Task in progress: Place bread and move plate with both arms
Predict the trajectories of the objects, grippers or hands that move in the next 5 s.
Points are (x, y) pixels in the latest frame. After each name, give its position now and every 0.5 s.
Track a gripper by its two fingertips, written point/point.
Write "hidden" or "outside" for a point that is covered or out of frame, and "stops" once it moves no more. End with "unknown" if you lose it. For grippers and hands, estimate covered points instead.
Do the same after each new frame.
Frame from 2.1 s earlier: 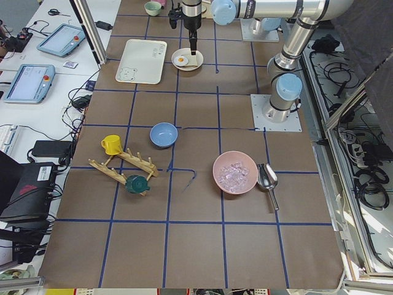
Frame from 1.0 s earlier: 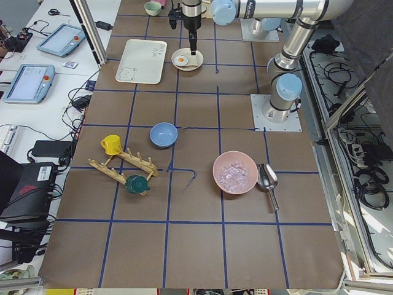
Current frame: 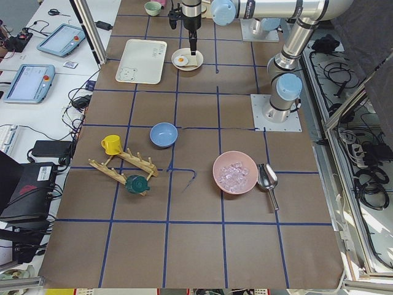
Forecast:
robot's right gripper: outside outside (189, 1)/outside (193, 9)/outside (194, 14)/(196, 5) (196, 14)/(198, 6) (197, 14)/(199, 6) (198, 13)/(199, 9) (199, 9)/(199, 7) (198, 3)/(198, 2) outside

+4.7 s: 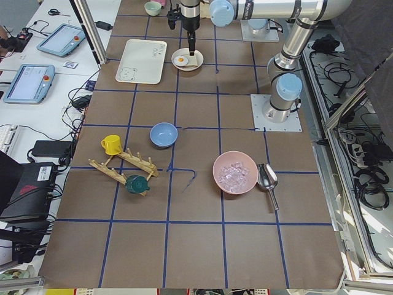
top bread slice: hidden hidden (198, 10) (195, 22) (189, 38) (186, 48) (185, 51) (185, 54) (185, 56) stops
robot's right gripper: (196, 0)/outside outside (184, 1)/outside (189, 29)/(189, 27) (191, 44)/(191, 43) (190, 48)/(190, 47) (189, 51)/(189, 50) (192, 55)/(191, 51) (189, 52)/(188, 42) (182, 31)/(179, 20) (181, 4)/outside

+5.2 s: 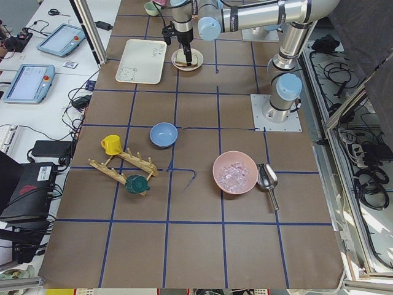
top bread slice: (185, 57) (185, 57) (185, 57) (185, 57) (185, 57) (185, 57) (183, 55) (179, 52) (175, 49) (162, 50) (149, 51)
round cream plate with bread and fried egg: (187, 59) (187, 59) (187, 59) (187, 59) (187, 59) (187, 59) (185, 57) (181, 54) (176, 51) (163, 52) (150, 53)
robot's left gripper: (189, 66)/(186, 54) (189, 72)/(186, 61) (189, 73)/(187, 62) (187, 74)/(186, 65) (188, 75)/(188, 67) (190, 75)/(189, 67) (189, 71)/(189, 70) (185, 66)/(185, 66) (179, 61)/(178, 60) (161, 57)/(161, 56) (147, 62)/(147, 62)

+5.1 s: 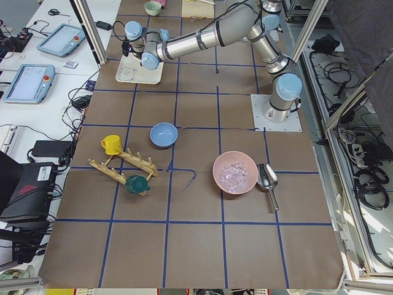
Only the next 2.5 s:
robot's left gripper: (146, 64)/(146, 63) (146, 68)/(146, 67) (145, 70)/(146, 58) (150, 62)/(151, 48) (169, 48)/(169, 34) (184, 47)/(183, 33)

